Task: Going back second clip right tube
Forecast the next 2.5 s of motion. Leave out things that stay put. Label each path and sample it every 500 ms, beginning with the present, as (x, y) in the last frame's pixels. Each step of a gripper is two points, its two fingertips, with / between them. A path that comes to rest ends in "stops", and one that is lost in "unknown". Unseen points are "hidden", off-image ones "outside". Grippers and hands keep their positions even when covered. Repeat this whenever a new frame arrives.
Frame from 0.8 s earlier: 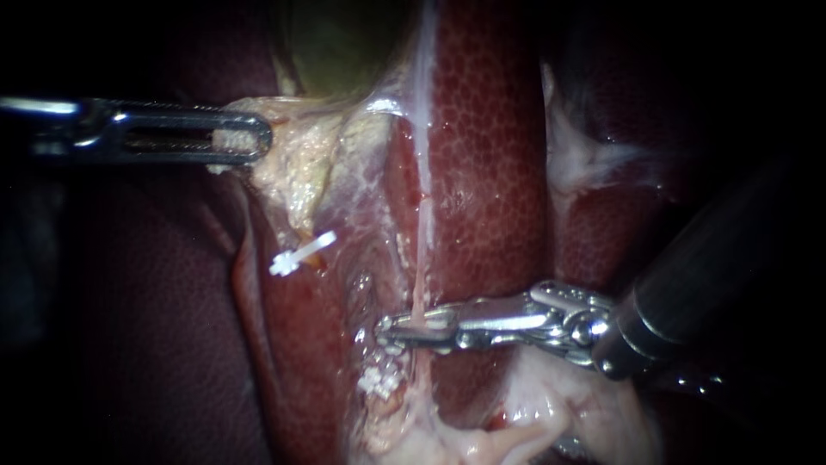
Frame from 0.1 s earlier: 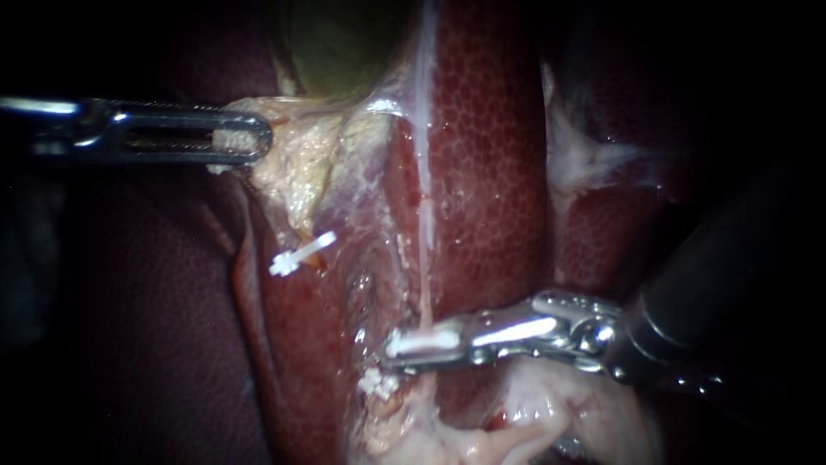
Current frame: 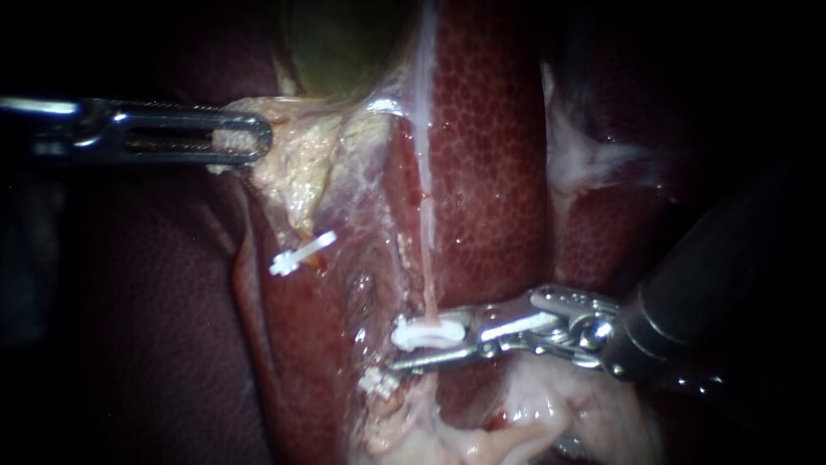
gallbladder neck with clipped duct stump: (294, 165) (294, 166) (293, 168) (293, 168) (315, 180) (342, 196)
left gripper: (272, 134)/(267, 142) (272, 135)/(266, 143) (270, 137)/(265, 145) (271, 137)/(266, 145) (297, 155)/(293, 164) (339, 185)/(334, 195)
right gripper: (399, 323)/(391, 366) (426, 296)/(422, 353) (458, 266)/(457, 336) (489, 225)/(493, 305) stops

